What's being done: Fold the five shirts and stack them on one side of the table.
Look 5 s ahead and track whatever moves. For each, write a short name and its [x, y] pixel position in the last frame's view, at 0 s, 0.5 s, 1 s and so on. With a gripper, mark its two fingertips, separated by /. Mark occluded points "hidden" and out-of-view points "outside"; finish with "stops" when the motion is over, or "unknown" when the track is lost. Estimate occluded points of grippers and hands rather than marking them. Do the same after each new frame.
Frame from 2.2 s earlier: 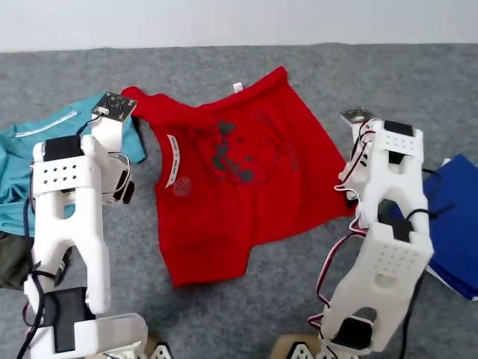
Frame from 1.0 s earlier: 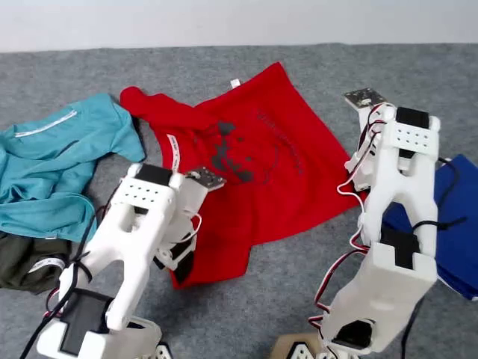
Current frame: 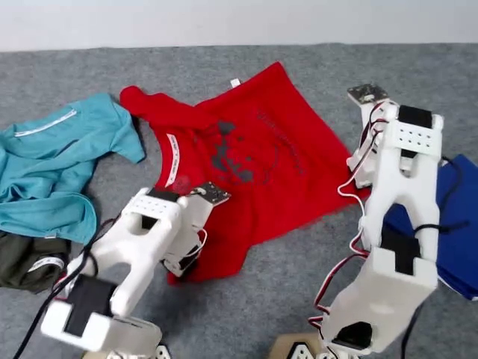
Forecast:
red shirt: [239, 178] [240, 156] [228, 156] [218, 222] [223, 233] [233, 205] [238, 197] [246, 177] [248, 186] [249, 203] [249, 217]
left gripper: [176, 275]/[181, 273] [152, 193]/[158, 194] [68, 118]/[77, 121] [7, 171]/[12, 174] [22, 156]/[29, 161] [87, 94]/[95, 99] [129, 81]/[136, 86] [147, 49]/[153, 55] [147, 91]/[152, 96] [145, 153]/[149, 158] [146, 215]/[148, 220]
right gripper: [366, 188]/[370, 186] [364, 147]/[370, 146] [381, 127]/[389, 125] [430, 170]/[443, 172] [445, 176]/[458, 179] [412, 150]/[421, 151] [391, 132]/[398, 132] [385, 102]/[391, 102] [378, 126]/[383, 125] [370, 164]/[375, 162] [368, 197]/[373, 194]

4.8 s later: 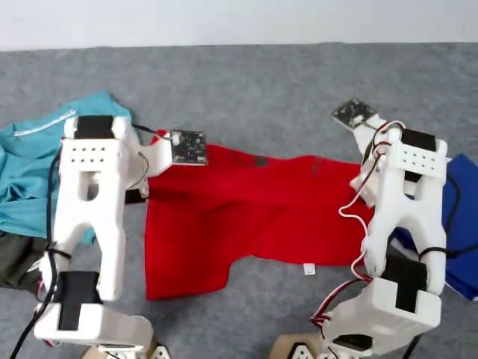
left gripper: [143, 190]/[146, 195] [149, 251]/[152, 257] [155, 278]/[158, 283] [154, 250]/[156, 264] [155, 217]/[160, 228] [160, 196]/[171, 202] [158, 174]/[170, 179] [159, 155]/[171, 160] [166, 161]/[178, 165] [180, 177]/[190, 181] [177, 166]/[185, 170]
right gripper: [365, 187]/[370, 184] [373, 213]/[377, 210] [375, 227]/[379, 223] [375, 227]/[380, 223] [375, 226]/[382, 221] [375, 226]/[387, 218] [382, 226]/[395, 219] [385, 230]/[398, 223] [385, 231]/[399, 224] [384, 230]/[398, 224] [380, 227]/[394, 221]

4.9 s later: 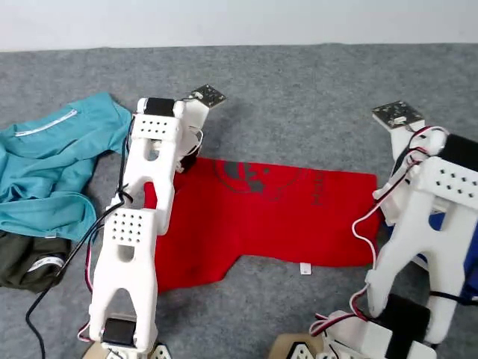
left gripper: [176, 168]/[184, 172] [177, 158]/[186, 161] [170, 153]/[181, 156] [166, 206]/[177, 209] [96, 209]/[108, 209] [25, 239]/[37, 236] [7, 254]/[18, 250] stops
right gripper: [380, 227]/[394, 221] [379, 228]/[392, 222] [373, 233]/[386, 229] [354, 259]/[367, 256] [299, 265]/[308, 256] [249, 293]/[253, 281] [231, 301]/[232, 287] [220, 295]/[219, 282] [208, 287]/[205, 276] [200, 279]/[199, 274] [204, 244]/[204, 239]

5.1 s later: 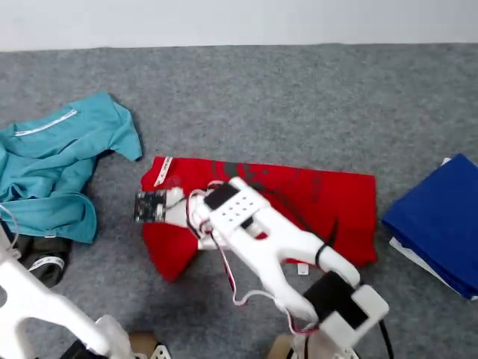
red shirt: [253, 213] [260, 209] [263, 206] [263, 206] [263, 206] [263, 206] [263, 206] [263, 206] [263, 206] stops
left gripper: [9, 256]/[20, 252] [9, 256]/[20, 252] [9, 256]/[20, 252] [9, 256]/[20, 252] [48, 231]/[60, 229] [135, 190]/[147, 192] [200, 183]/[211, 187] [236, 193]/[245, 198] [239, 213]/[248, 218] [235, 226]/[244, 230] [235, 211]/[245, 216]
right gripper: [205, 236]/[205, 232] [205, 200]/[207, 196] [205, 182]/[208, 177] [200, 181]/[207, 172] [233, 177]/[242, 168] [312, 188]/[324, 183] [358, 222]/[372, 220] [370, 249]/[384, 248] stops

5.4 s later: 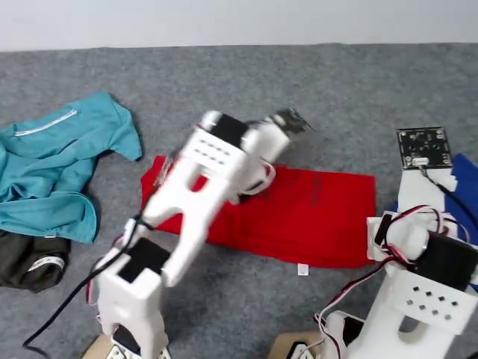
red shirt: [262, 210] [262, 210] [262, 210] [262, 210] [262, 210] [262, 210] [251, 208] [241, 205] [230, 203] [216, 201] [207, 201]
left gripper: [235, 199]/[245, 204] [181, 203]/[190, 207] [177, 187]/[186, 191] [160, 169]/[170, 173] [127, 180]/[138, 180] [93, 197]/[104, 194] [93, 197]/[104, 194] [93, 197]/[104, 194] [93, 197]/[104, 194] [87, 199]/[98, 196] [80, 201]/[91, 198]
right gripper: [369, 253]/[382, 252] [368, 252]/[381, 252] [364, 251]/[378, 252] [362, 247]/[375, 248] [352, 237]/[368, 238] [340, 226]/[358, 227] [318, 217]/[332, 218] [296, 209]/[306, 208] [273, 200]/[279, 198] [234, 197]/[239, 194] [199, 197]/[204, 193]

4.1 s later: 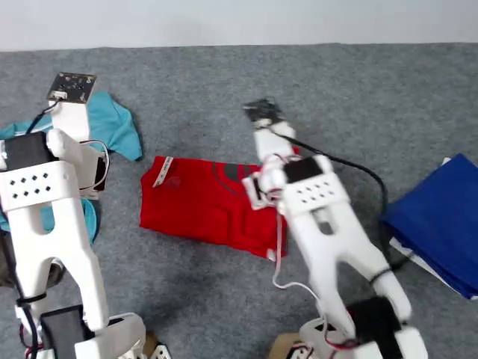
red shirt: [223, 201] [215, 201] [206, 201] [199, 201] [199, 199] [197, 200] [194, 200] [193, 199] stops
left gripper: [93, 197]/[104, 194] [86, 199]/[97, 196] [79, 201]/[90, 198] [65, 207]/[75, 204] [6, 236]/[16, 231] outside outside outside outside outside outside
right gripper: [264, 197]/[270, 194] [229, 197]/[235, 194] [194, 197]/[199, 193] [167, 195]/[172, 191] [190, 183]/[195, 178] [165, 201]/[171, 196] [152, 198]/[159, 189] [155, 201]/[162, 193] [143, 202]/[150, 194] [161, 187]/[168, 179] [196, 174]/[204, 169]

